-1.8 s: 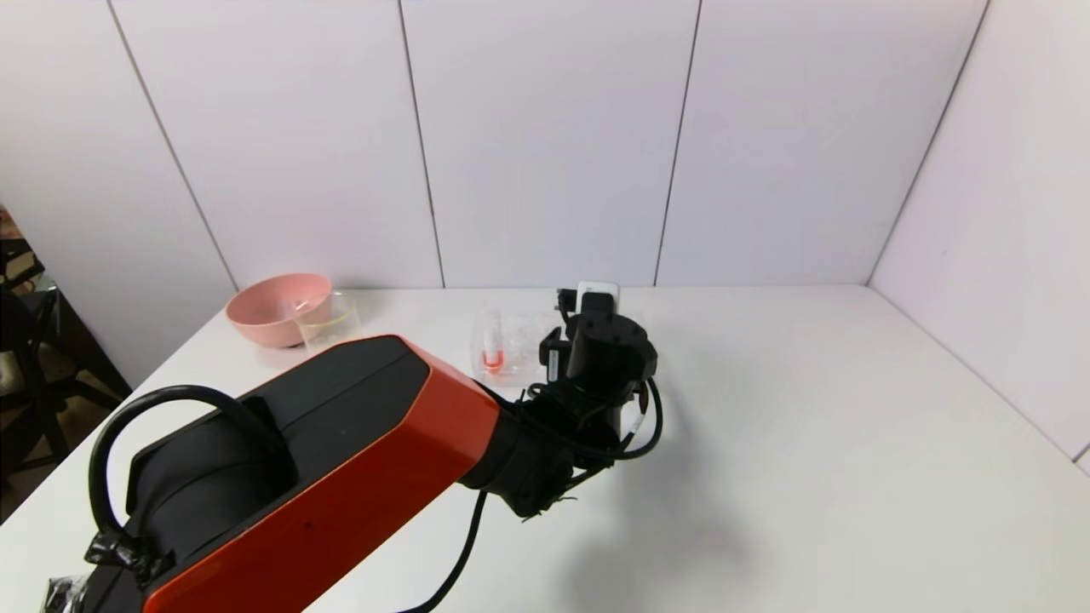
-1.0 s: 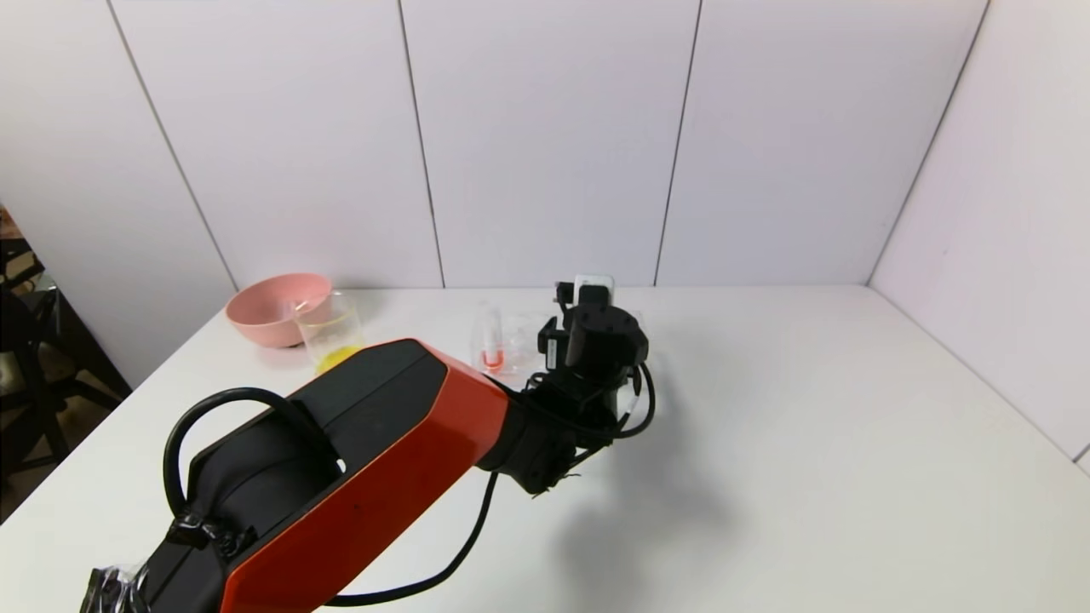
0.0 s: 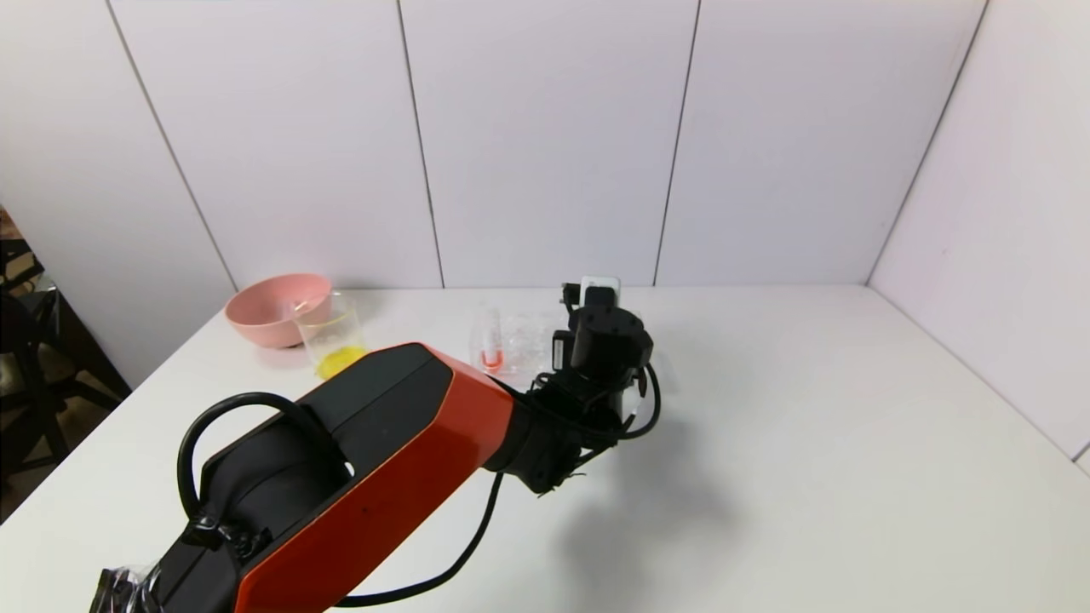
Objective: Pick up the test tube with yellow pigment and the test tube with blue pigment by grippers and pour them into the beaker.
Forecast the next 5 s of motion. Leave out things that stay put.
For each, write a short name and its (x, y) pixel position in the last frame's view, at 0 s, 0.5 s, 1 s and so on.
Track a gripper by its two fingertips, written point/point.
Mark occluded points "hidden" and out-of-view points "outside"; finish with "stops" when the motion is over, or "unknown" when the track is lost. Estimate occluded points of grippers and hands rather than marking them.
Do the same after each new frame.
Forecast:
test tube with blue pigment: hidden hidden hidden hidden hidden hidden hidden (317, 187) (274, 189) (232, 192) (205, 189)
robot's left gripper: (588, 320)/(606, 321) (589, 318)/(605, 319) (590, 309)/(607, 310) (597, 287)/(615, 288) (600, 264)/(618, 266) (559, 211)/(580, 212) (410, 166)/(431, 165) (282, 187)/(302, 185) (214, 204)/(234, 202) (224, 189)/(242, 187) (200, 176)/(216, 176)

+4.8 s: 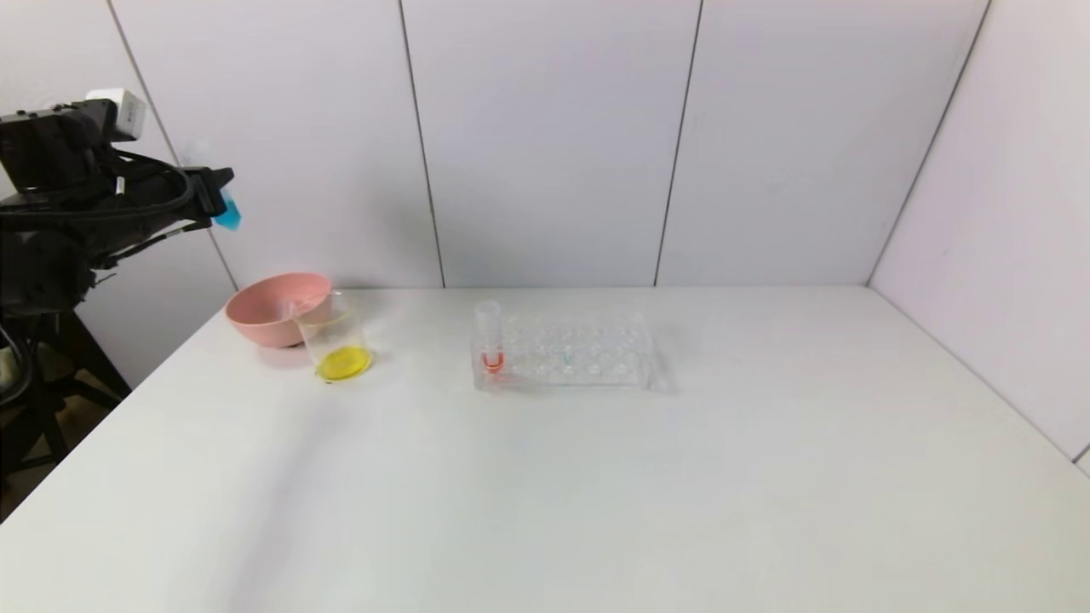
test tube with blue pigment: (211, 186) (198, 198) (227, 252) (239, 270) (246, 287) (249, 292) (251, 293) (253, 296) (258, 298) stops
robot's left gripper: (211, 178)/(228, 177) (206, 184)/(219, 187) (238, 239)/(246, 246) (252, 260)/(257, 272) (263, 281)/(264, 295) (266, 284)/(267, 298) (267, 285)/(268, 300) stops

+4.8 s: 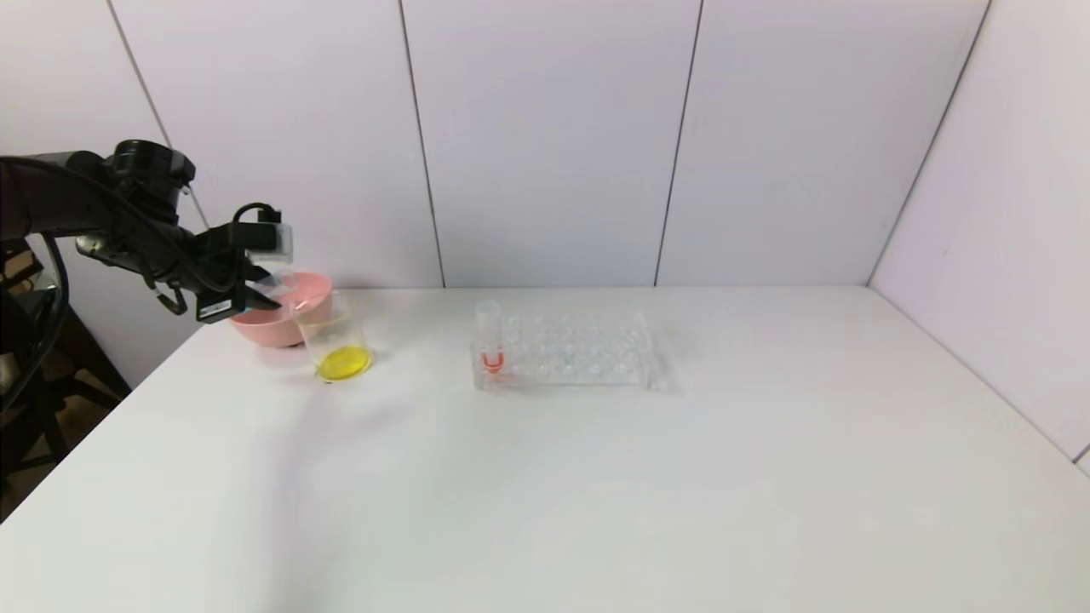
test tube with blue pigment: (261, 296) (269, 296) (274, 296) (278, 297) (281, 298) (284, 298) stops

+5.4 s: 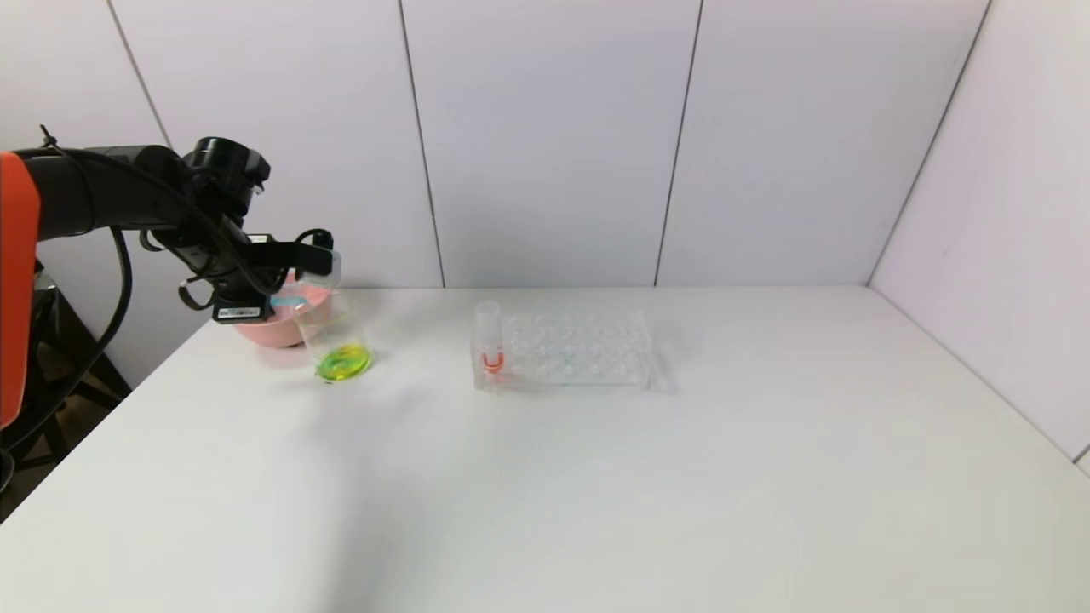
test tube with blue pigment: (291, 298) (294, 300) (297, 302) (299, 303) (301, 303) (286, 269) (285, 257) (288, 251) (291, 245) (293, 271) (295, 294)
robot's left gripper: (274, 293)/(273, 308) (274, 293)/(272, 308) (273, 292)/(271, 307) (271, 291)/(270, 307) (271, 291)/(269, 307) (281, 274)/(285, 288) (302, 215)/(314, 219) (308, 201)/(320, 200) (292, 234)/(304, 234) (288, 257)/(304, 256) (271, 248)/(317, 249)

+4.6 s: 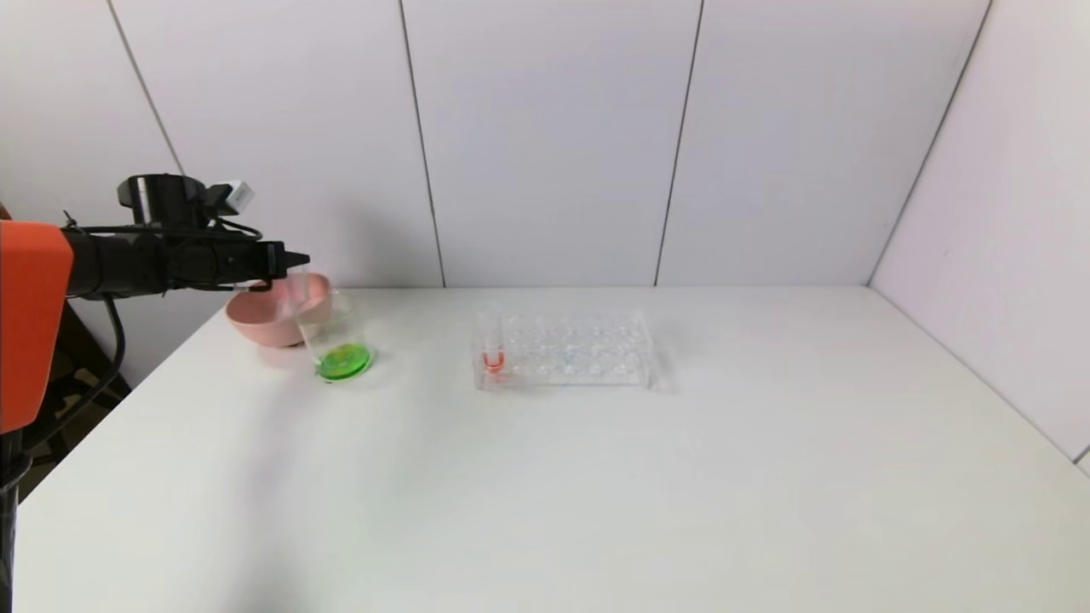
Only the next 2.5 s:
test tube with blue pigment: (293, 276) (296, 298) stops
robot's left gripper: (286, 258)/(307, 257) (264, 234)/(314, 236) (168, 46)/(242, 48) outside outside outside

